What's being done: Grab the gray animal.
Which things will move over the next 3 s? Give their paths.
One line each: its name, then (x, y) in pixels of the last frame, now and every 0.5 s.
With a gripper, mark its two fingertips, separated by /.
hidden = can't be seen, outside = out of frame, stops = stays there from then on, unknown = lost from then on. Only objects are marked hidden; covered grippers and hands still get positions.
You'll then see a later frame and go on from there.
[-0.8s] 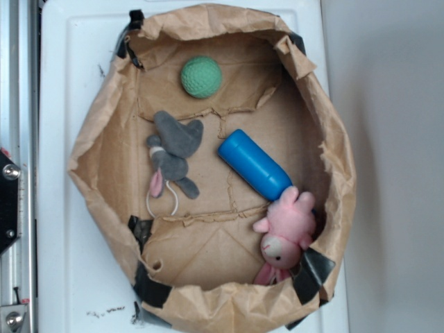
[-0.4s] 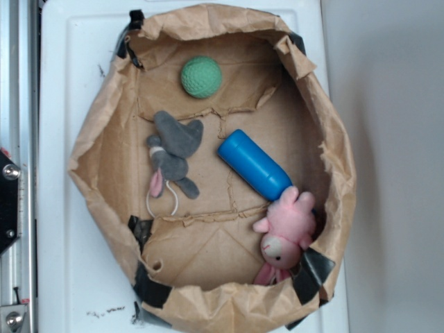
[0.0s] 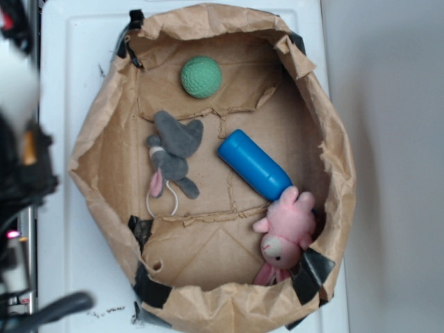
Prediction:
gray plush bunny: (173, 153) hidden hidden hidden (173, 153) (167, 153) (161, 154)
black robot gripper: outside outside (163, 94)/(177, 198) (171, 99)/(183, 190) (179, 104)/(190, 182) (170, 113)/(180, 175) (162, 123)/(170, 168)

